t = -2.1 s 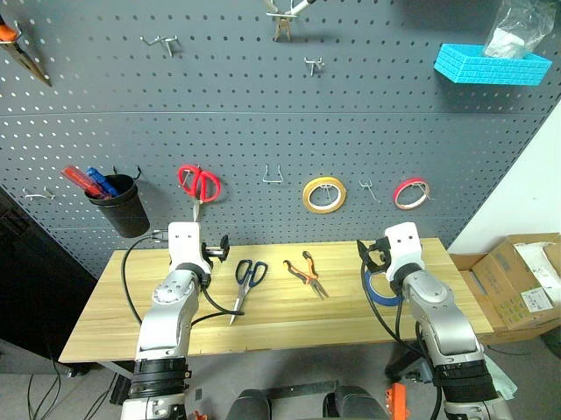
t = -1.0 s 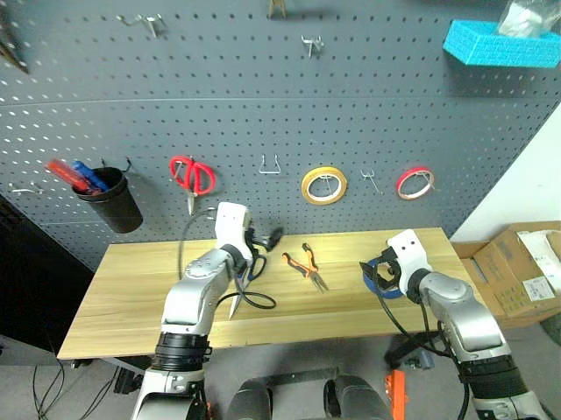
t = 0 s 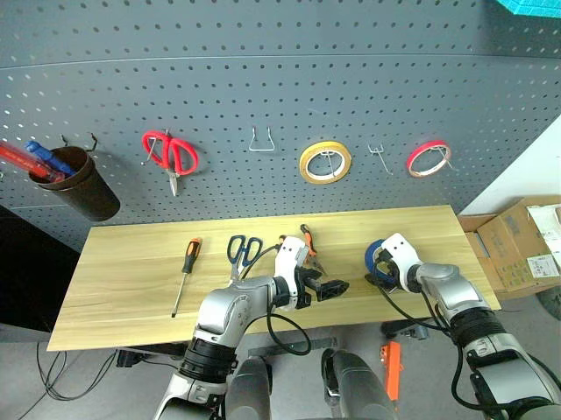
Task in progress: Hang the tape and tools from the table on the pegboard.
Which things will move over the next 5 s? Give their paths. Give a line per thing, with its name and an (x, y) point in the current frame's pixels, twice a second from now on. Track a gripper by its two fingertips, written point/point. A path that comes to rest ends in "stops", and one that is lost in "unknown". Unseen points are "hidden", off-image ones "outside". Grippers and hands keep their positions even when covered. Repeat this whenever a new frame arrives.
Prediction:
blue tape roll: (387, 261) (394, 261) (407, 250) (395, 190) (374, 197) (368, 193) (355, 194) (351, 188) (367, 176) (372, 170) (375, 166)
orange and black pliers: (305, 251) (307, 252) (304, 259) (302, 267) (300, 268) (300, 269) (300, 268) (299, 266) (305, 255) (304, 251) (304, 248)
blue-handled scissors: (240, 263) (242, 263) (241, 273) (241, 283) (241, 284) (241, 284) (241, 284) (239, 283) (243, 269) (241, 264) (241, 261)
orange and black screwdriver: (187, 273) (188, 272) hidden hidden hidden hidden hidden (186, 293) (190, 277) (188, 273) (187, 271)
left gripper: (314, 269)/(349, 284) (319, 261)/(354, 275) (314, 226)/(337, 241) (316, 213)/(340, 228) (314, 204)/(340, 217) (313, 202)/(339, 214) (302, 209)/(330, 220) (250, 244)/(287, 247) (238, 275)/(273, 270) (237, 277)/(272, 271) (234, 279)/(269, 273)
right gripper: (366, 276)/(392, 258) (381, 274)/(391, 262) (381, 271)/(391, 262) (368, 215)/(378, 204) (354, 221)/(363, 210) (351, 217)/(364, 204) (342, 231)/(373, 209) (331, 260)/(361, 238) (312, 265)/(338, 246) (306, 265)/(329, 245) (298, 263)/(321, 245)

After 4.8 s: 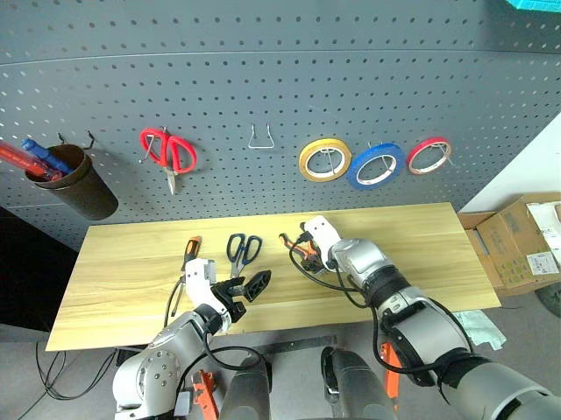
blue tape roll: (375, 166) (375, 166) (379, 166) (380, 167) (378, 174) (380, 183) (383, 192) (383, 195) (383, 195) (373, 190) (369, 178)
orange and black pliers: (303, 249) (305, 248) (306, 248) (322, 240) (311, 212) (298, 180) (285, 148) (289, 152) (296, 157) (282, 157) (268, 146)
blue-handled scissors: (240, 262) (242, 261) (242, 261) (243, 261) (245, 264) (250, 268) (254, 272) (256, 273) (257, 273) (248, 276) (239, 272)
orange and black screwdriver: (187, 271) (188, 270) (188, 270) (189, 270) (193, 272) (198, 274) (204, 277) (207, 277) (207, 276) (196, 283) hidden
left gripper: (236, 277)/(271, 271) (232, 283)/(266, 275) (235, 274)/(269, 267) (220, 256)/(249, 252) (212, 239)/(236, 234) (215, 222)/(240, 217) (219, 205)/(244, 200) (223, 200)/(248, 195) (226, 202)/(252, 197) (211, 220)/(248, 219) (198, 266)/(240, 266)
right gripper: (302, 264)/(324, 245) (292, 262)/(316, 245) (302, 257)/(311, 250) (316, 251)/(330, 239) (303, 223)/(320, 214) (291, 193)/(305, 186) (279, 164)/(290, 159) (281, 167)/(293, 162) (293, 181)/(324, 170) (303, 217)/(336, 194) (297, 256)/(317, 223)

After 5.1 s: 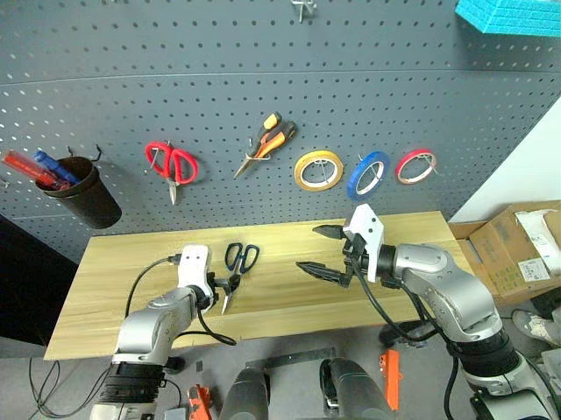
blue tape roll: (368, 176) (371, 165) (371, 165) (366, 166) (371, 178) (373, 191) (376, 197) stops
orange and black pliers: (266, 144) (263, 131) (263, 131) (263, 131) (274, 144) (283, 157) (286, 164) stops
blue-handled scissors: (238, 270) (236, 264) (236, 264) (237, 262) (218, 247) (197, 227) (184, 206) (186, 205) stops
orange and black screwdriver: hidden (181, 275) (181, 275) (180, 275) (188, 279) (196, 284) (200, 287) stops
left gripper: (195, 276)/(238, 276) (199, 280)/(240, 279) (219, 281)/(234, 282) (224, 279)/(233, 280) (208, 269)/(217, 269) (189, 258)/(201, 259) (177, 240)/(190, 240) (180, 238)/(192, 238) (185, 234)/(196, 234) stops
right gripper: (295, 263)/(312, 229) (301, 280)/(312, 242) (299, 278)/(312, 241) (293, 257)/(311, 222) (296, 244)/(317, 210) (305, 225)/(322, 195) (303, 220)/(320, 190) (303, 215)/(320, 188) stops

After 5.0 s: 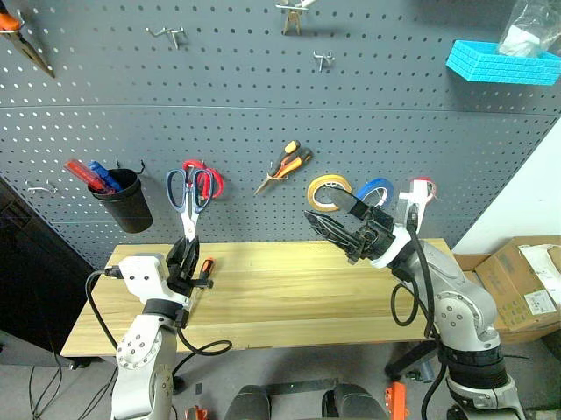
blue tape roll: (373, 199) (372, 198) (372, 198) (371, 194) (371, 190) (373, 176) (374, 165) (373, 164) (381, 170) (397, 192) (408, 203)
orange and black pliers: (285, 166) (284, 166) (284, 166) (282, 163) (280, 158) (273, 141) (267, 128) (266, 128) (277, 134) (307, 153) (318, 159)
blue-handled scissors: (189, 204) (197, 196) (204, 189) (197, 186) (189, 186) (181, 175) (167, 167) (156, 168) (169, 169) (219, 175) (240, 179)
orange and black screwdriver: (199, 290) (199, 290) (199, 290) (197, 288) (195, 285) (188, 278) (182, 273) (183, 274) (189, 257) (138, 198) (127, 108)
left gripper: (185, 236)/(196, 236) (192, 227)/(202, 227) (199, 218)/(209, 219) (183, 224)/(205, 224) (164, 235)/(201, 233) (158, 247)/(201, 246) (169, 256)/(209, 255) (184, 254)/(195, 255) (189, 238)/(201, 237) (132, 182)/(149, 182) (120, 88)/(137, 88)
right gripper: (304, 212)/(323, 186) (304, 211)/(325, 186) (304, 211)/(326, 186) (293, 223)/(317, 196) (278, 238)/(306, 209) (250, 239)/(278, 209) (265, 244)/(289, 217) (262, 256)/(284, 225) (256, 226)/(277, 202) (247, 202)/(266, 183) (249, 175)/(272, 157)

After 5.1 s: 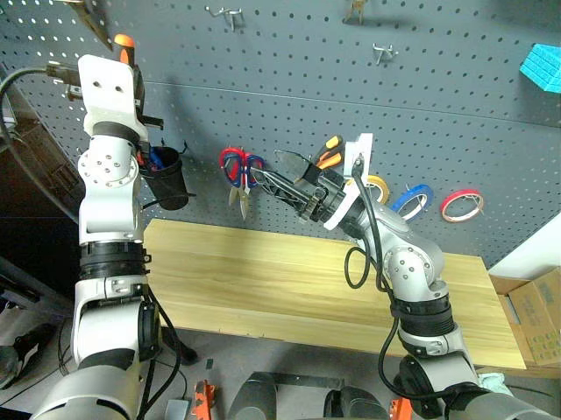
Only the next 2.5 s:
blue tape roll: (409, 204) (402, 202) (396, 201) (392, 203) (386, 202) (379, 201)
orange and black pliers: (319, 159) (317, 159) (310, 160) (307, 163) (301, 166) (294, 166)
blue-handled scissors: (242, 179) (231, 178) (225, 180) (228, 185) (222, 187) (213, 186)
orange and black screwdriver: (128, 88) (151, 127) (140, 150) (153, 175) (153, 179) (147, 181)
left gripper: (120, 68)/(138, 67) (143, 111)/(159, 109) (123, 128)/(145, 125) (115, 135)/(167, 132) (184, 165)/(236, 164) (212, 218)/(258, 218)
right gripper: (250, 169)/(274, 151) (258, 168)/(285, 153) (260, 171)/(286, 155) (263, 178)/(289, 161) (291, 203)/(325, 184) (324, 226)/(361, 213)

